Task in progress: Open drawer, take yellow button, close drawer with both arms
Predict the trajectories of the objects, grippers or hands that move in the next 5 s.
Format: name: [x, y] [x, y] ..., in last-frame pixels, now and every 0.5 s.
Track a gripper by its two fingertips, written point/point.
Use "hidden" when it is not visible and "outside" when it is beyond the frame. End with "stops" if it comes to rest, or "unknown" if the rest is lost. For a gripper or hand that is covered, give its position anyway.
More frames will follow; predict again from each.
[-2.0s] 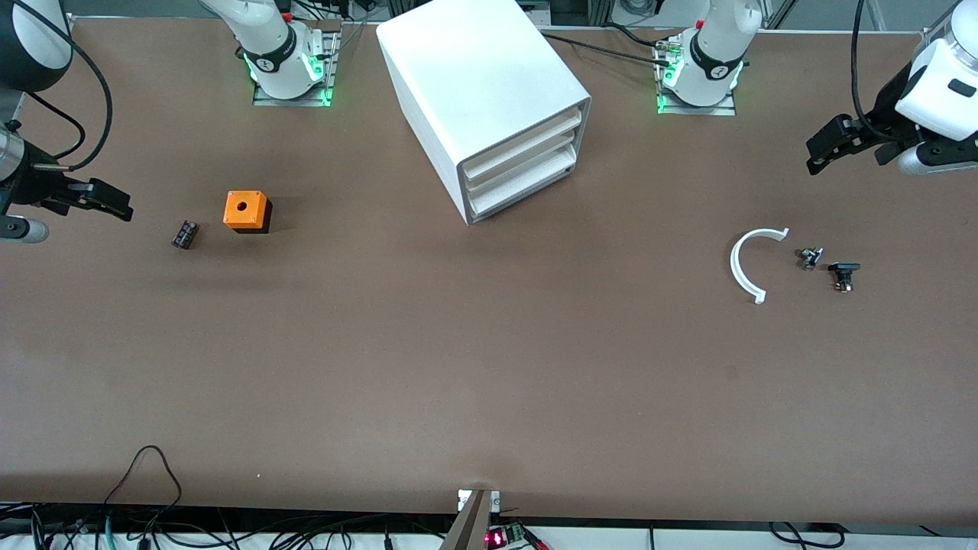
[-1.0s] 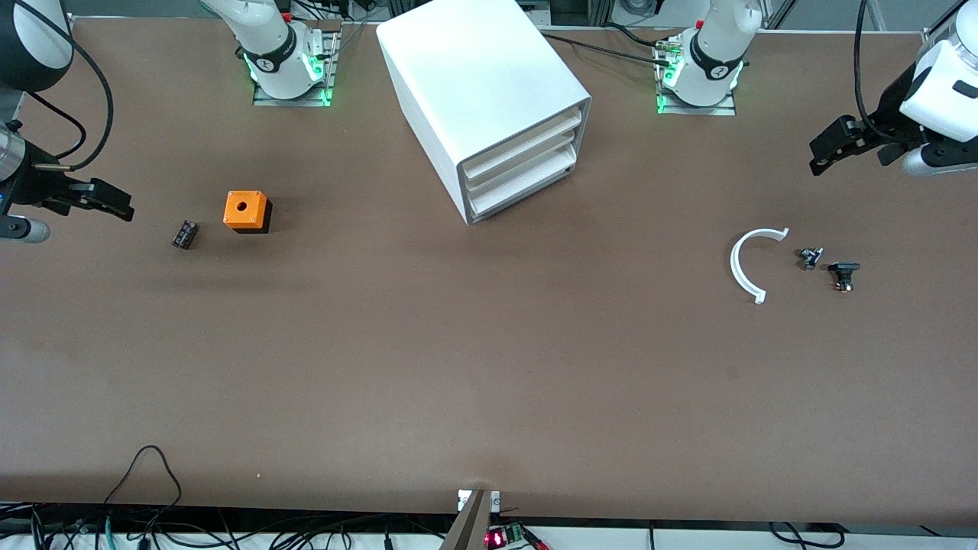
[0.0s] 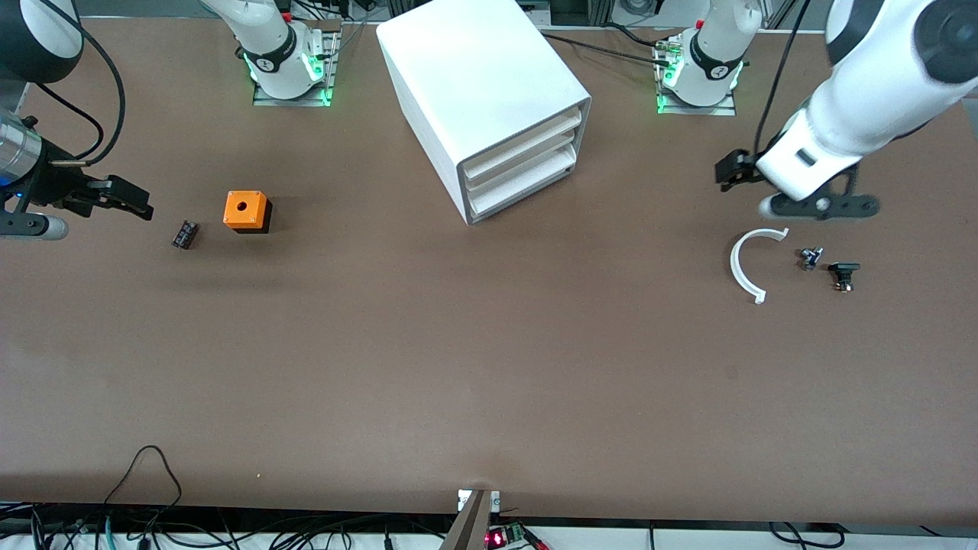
white top drawer: [500, 90] [500, 90] [500, 90] [500, 90] [500, 90] [500, 91] [508, 105] [534, 155] [543, 173] [547, 180] [547, 180]
yellow button with black body: hidden hidden hidden hidden hidden hidden hidden [528, 178] [537, 196] [541, 203] [541, 203]
robot's left gripper: [723, 186]/[780, 187] [673, 181]/[712, 194] [622, 164]/[642, 180] [567, 152]/[583, 164] [543, 124]/[557, 135] [542, 127]/[551, 133] [545, 142]/[552, 146] [580, 188]/[585, 191] [590, 219]/[609, 227] [644, 247]/[667, 254] [722, 234]/[763, 252]
robot's right gripper: [91, 212]/[148, 215] [98, 206]/[154, 209] [114, 208]/[170, 207] [142, 216]/[198, 211] [194, 235]/[249, 225] [272, 255]/[323, 237] [307, 257]/[357, 235] [382, 252]/[427, 221] [459, 255]/[493, 213] [508, 243]/[525, 197] [524, 239]/[527, 195]

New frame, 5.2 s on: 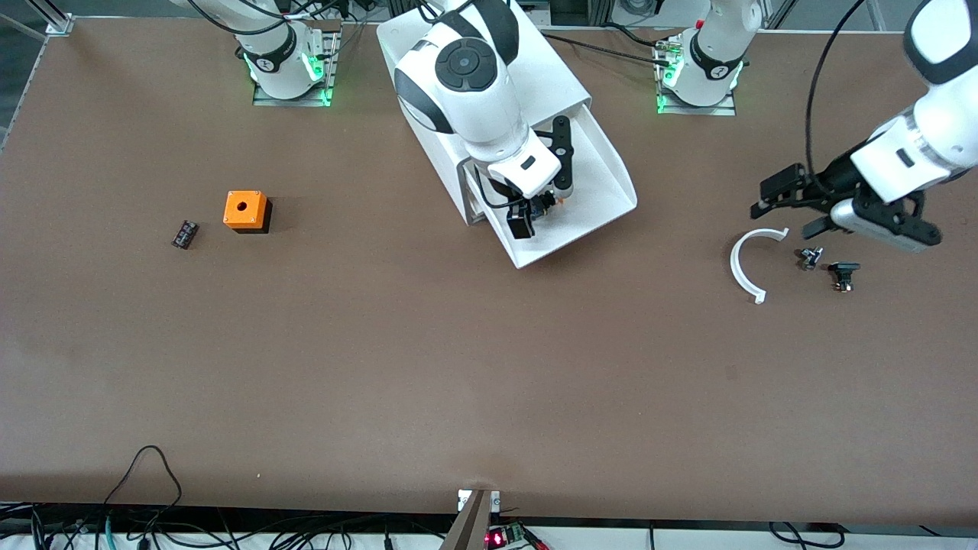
white top drawer: [547, 180] [547, 180] [547, 180] [547, 180] [547, 180] [547, 180] [547, 180] [547, 180] [547, 180] [547, 180] [533, 154]
yellow button with black body: [541, 203] [541, 203] [541, 203] [541, 203] [542, 202] [548, 197] [555, 192] [506, 222] [391, 277] [258, 304] [231, 291]
robot's left gripper: [751, 217]/[798, 236] [797, 177]/[858, 187] [814, 182]/[877, 187] [815, 188]/[876, 184] [814, 188]/[876, 184] [814, 188]/[876, 184] [813, 190]/[874, 186] [767, 222]/[821, 212] [677, 260]/[721, 244] [608, 260]/[644, 242] [550, 217]/[588, 203]
robot's right gripper: [528, 235]/[528, 191] [526, 229]/[521, 186] [532, 223]/[524, 182] [528, 230]/[521, 190] [531, 225]/[524, 194] [533, 218]/[529, 200] [540, 215]/[537, 196] [515, 217]/[521, 197] [354, 285]/[376, 271] [237, 295]/[261, 293] [219, 278]/[240, 276]

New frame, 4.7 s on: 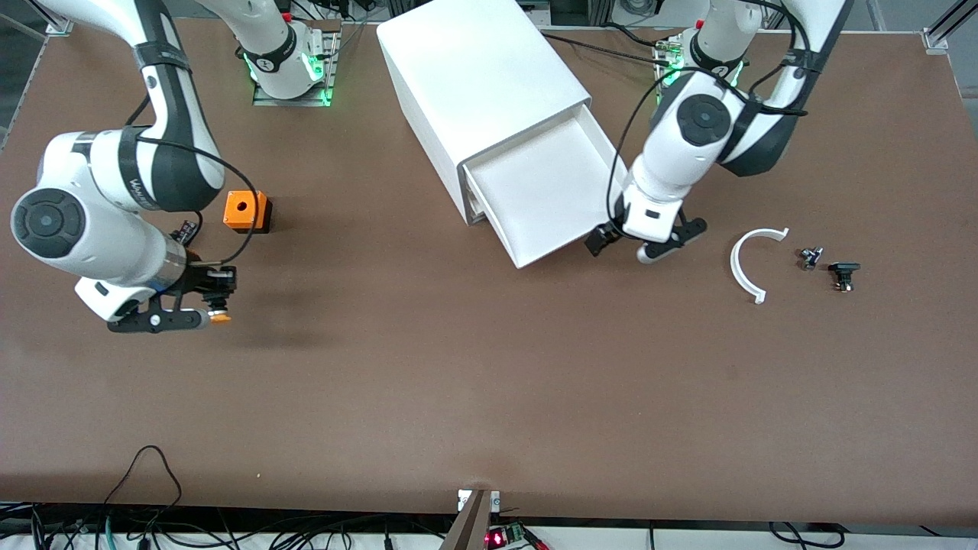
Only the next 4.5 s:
white top drawer: [547, 180] [526, 142] [501, 93] stops
yellow button with black body: [218, 306] [236, 285] [214, 280] [219, 281] stops
robot's left gripper: [595, 252]/[630, 234] [547, 209]/[586, 195] [523, 176]/[564, 167] [522, 173]/[560, 161] [533, 184]/[570, 169] [639, 265]/[669, 240] [764, 234]/[807, 213] [798, 202]/[852, 183] [807, 196]/[866, 184] [813, 196]/[873, 185]
robot's right gripper: [207, 290]/[230, 289] [223, 275]/[243, 273] [198, 270]/[217, 267] [206, 274]/[225, 271] [203, 275]/[229, 271] [188, 267]/[231, 264] [171, 261]/[220, 257] [136, 246]/[195, 240] [65, 237]/[127, 240] [69, 225]/[127, 228]

